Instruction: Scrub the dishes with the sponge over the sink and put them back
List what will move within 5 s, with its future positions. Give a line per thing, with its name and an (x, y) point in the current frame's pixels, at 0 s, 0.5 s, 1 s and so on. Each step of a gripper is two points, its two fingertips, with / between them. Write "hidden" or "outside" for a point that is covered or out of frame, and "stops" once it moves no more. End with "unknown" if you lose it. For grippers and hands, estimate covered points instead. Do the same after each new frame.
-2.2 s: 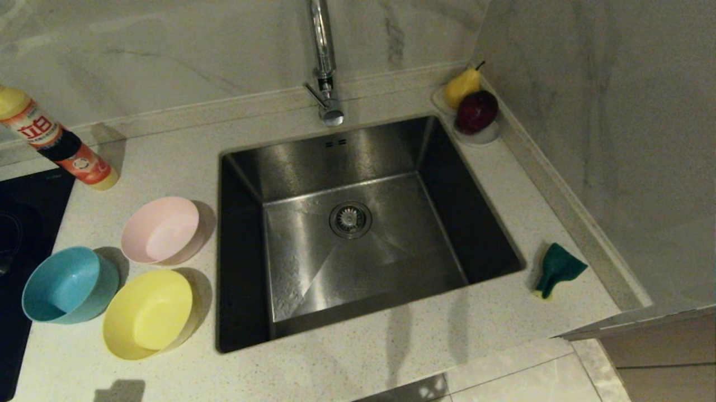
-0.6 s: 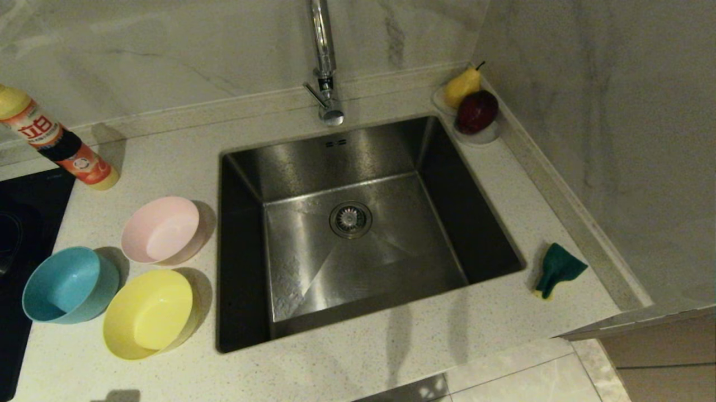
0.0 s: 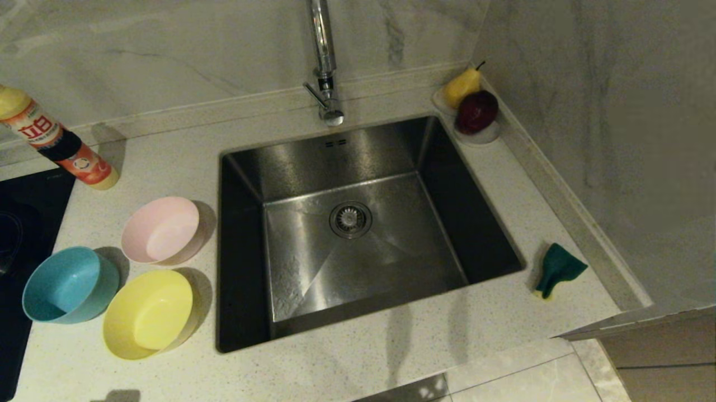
robot's left gripper: outside outside outside outside (57, 207)/(58, 207) (182, 110)/(182, 110) (235, 106)/(235, 105) (267, 98)/(267, 98) (283, 87)/(283, 86) (291, 90)/(291, 89) (298, 88)/(299, 88)

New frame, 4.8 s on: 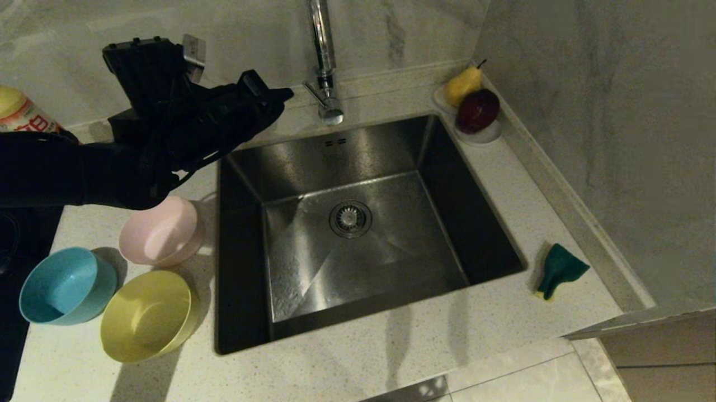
robot's left gripper: (294, 86)/(294, 86) (305, 93)/(306, 92) (304, 93)/(304, 93) (301, 84)/(302, 83) (302, 75)/(303, 75) (306, 71)/(306, 71) (306, 77)/(307, 76) (306, 86)/(307, 86) (304, 89)/(305, 89) (292, 85)/(292, 84) (217, 31)/(217, 30)

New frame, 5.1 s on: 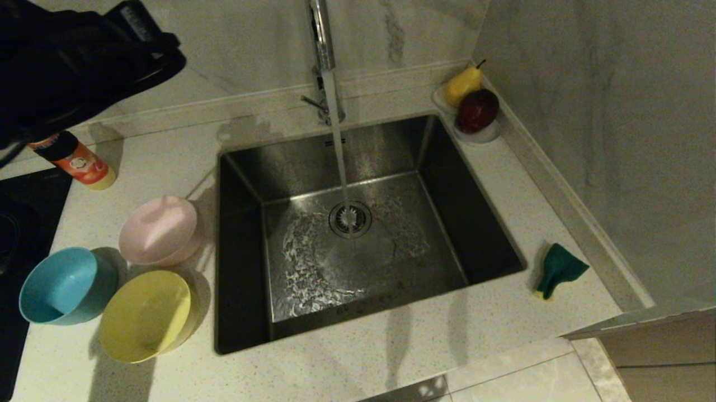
robot's left gripper: (175, 30)/(176, 30) outside outside outside outside outside stops
robot's right gripper: outside outside outside outside outside outside outside outside outside outside (633, 282)/(652, 275)

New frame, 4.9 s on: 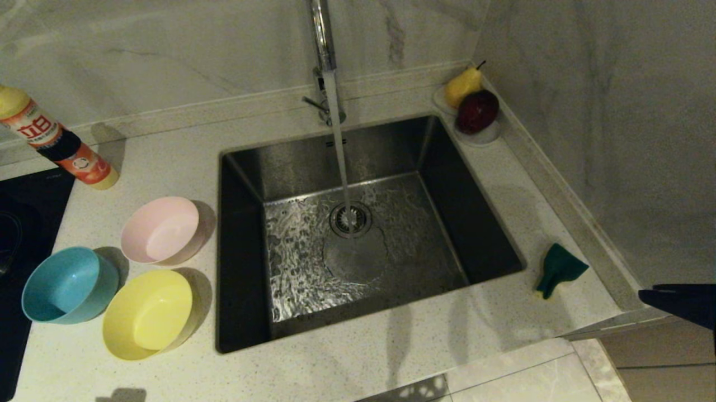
robot's right gripper: (646, 280)/(659, 276) (586, 288)/(625, 279) (567, 291)/(615, 283) (546, 286)/(603, 287) (525, 275)/(589, 277) (534, 266)/(600, 269) (540, 268)/(608, 271) (549, 273)/(620, 276) (547, 278)/(619, 283) (536, 282)/(606, 287) (532, 277)/(601, 282)

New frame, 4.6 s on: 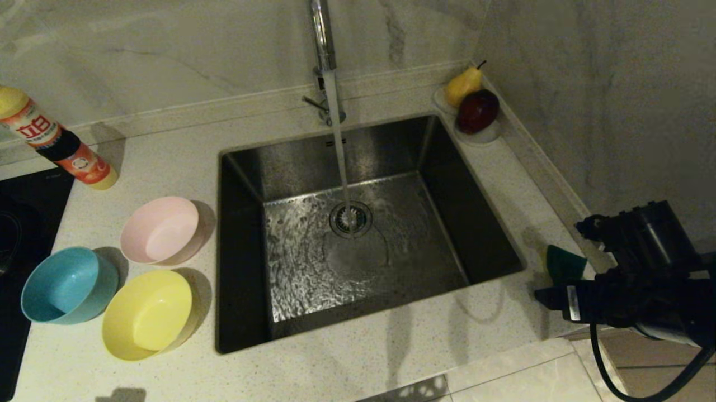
green and yellow sponge: (564, 275) (564, 276) (565, 277) (565, 274) (569, 265) (571, 268) (567, 271) (561, 273) (553, 278) (555, 267) (546, 266)
robot's right gripper: (535, 283)/(605, 287) (532, 275)/(601, 281) (548, 277)/(584, 280) (563, 274)/(565, 274) (566, 266)/(567, 266) (567, 271)/(568, 272) (574, 269)/(574, 269) (561, 277)/(562, 277) (553, 281)/(554, 281) (553, 272)/(554, 272) (543, 270)/(544, 270)

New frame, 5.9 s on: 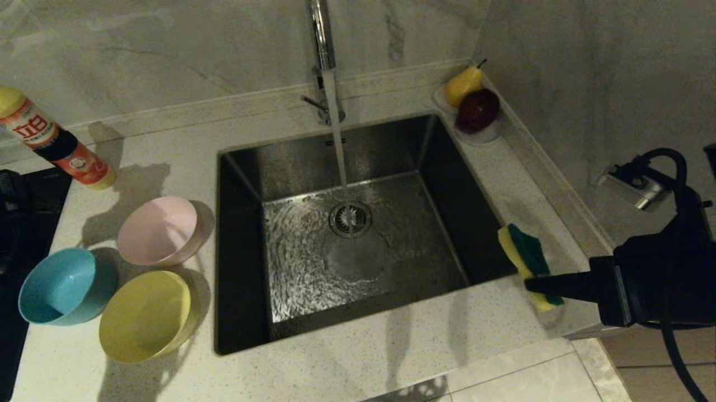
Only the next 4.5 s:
green and yellow sponge: (529, 266) (525, 267) (525, 266) (524, 265) (524, 264) (524, 260) (524, 260) (525, 260) (526, 255) (536, 246)
blue bowl: (69, 286) (69, 286) (69, 286) (69, 286) (69, 286) (69, 285) (60, 272) (32, 237) (16, 137) (177, 117)
robot's left gripper: outside/(47, 197) outside/(41, 235) outside/(46, 269) outside/(63, 280) outside/(71, 286) (18, 324)/(58, 296) (33, 300)/(35, 298) outside outside (159, 137)/(160, 136)
robot's right gripper: (529, 271)/(530, 271) (526, 272)/(527, 272) (525, 271)/(526, 271) (525, 269)/(526, 269) (524, 268)/(525, 268) (524, 265)/(525, 265) (524, 265)/(525, 265) (524, 265)/(524, 265) (525, 259)/(526, 259) (536, 251)/(537, 251)

